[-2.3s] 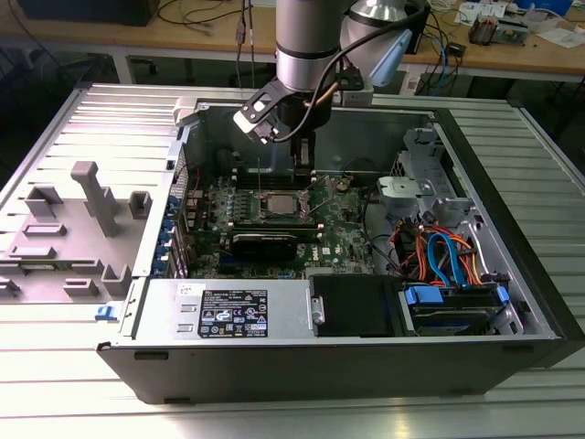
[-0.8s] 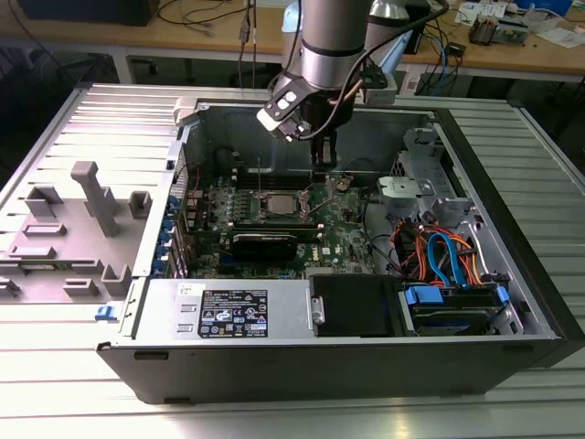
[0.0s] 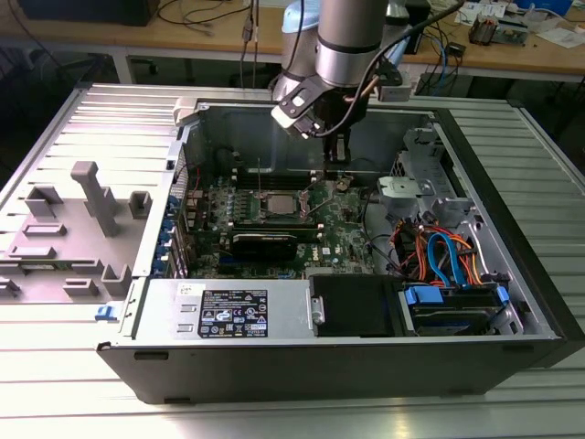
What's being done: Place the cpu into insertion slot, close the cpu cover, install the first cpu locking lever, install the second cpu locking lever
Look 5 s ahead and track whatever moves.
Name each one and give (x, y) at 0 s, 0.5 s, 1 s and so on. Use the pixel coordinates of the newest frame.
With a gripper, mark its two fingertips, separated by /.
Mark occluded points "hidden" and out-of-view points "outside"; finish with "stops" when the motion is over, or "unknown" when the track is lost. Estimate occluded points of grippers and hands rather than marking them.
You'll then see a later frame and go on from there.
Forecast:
gripper: (330, 178)/(330, 178) (338, 178)/(338, 178) (342, 179)/(342, 178) (344, 180)/(344, 179) (344, 184)/(344, 183) (343, 187)/(343, 187) (341, 190)/(341, 189) (338, 190)/(338, 189) stops

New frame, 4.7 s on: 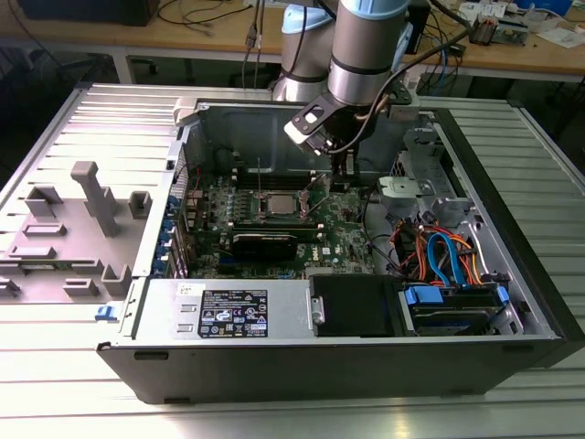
gripper: (337, 190)/(337, 189) (333, 190)/(333, 189) (330, 190)/(330, 190) (330, 190)/(330, 190) (329, 190)/(329, 190) (325, 190)/(325, 190) (322, 190)/(322, 190) stops

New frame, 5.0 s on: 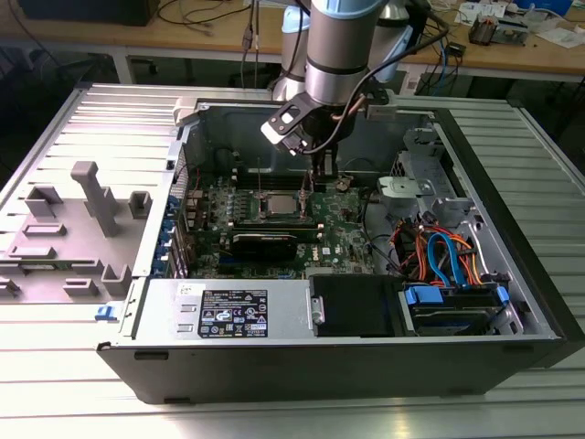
metal CPU socket cover: (306, 192) (305, 192) (304, 191) (303, 191) (302, 191) (300, 192) (298, 192) (295, 192) (293, 192) stops
gripper: (319, 190)/(319, 190) (317, 190)/(317, 190) (315, 190)/(315, 190) (314, 190)/(314, 190) (311, 190)/(311, 190) (311, 190)/(311, 190) (304, 191)/(304, 190) (299, 192)/(299, 191) (293, 193)/(293, 192) (290, 193)/(290, 193) (288, 193)/(288, 193)

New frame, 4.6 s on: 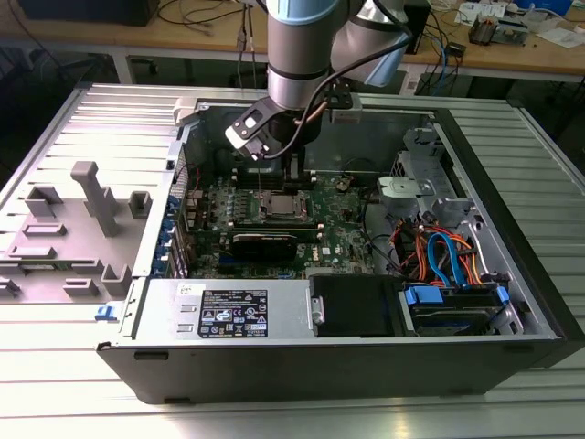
metal CPU socket cover: (292, 193) (289, 195) (286, 196) (284, 198) (284, 199) (283, 200) stops
gripper: (290, 193)/(290, 193) (286, 193)/(286, 193) (280, 195)/(280, 195) (274, 197)/(274, 197) (270, 199)/(270, 199) (269, 205)/(269, 204) (269, 205)/(269, 205) (270, 203)/(270, 203) (279, 203)/(279, 203) (283, 203)/(283, 203) (284, 203)/(284, 203)

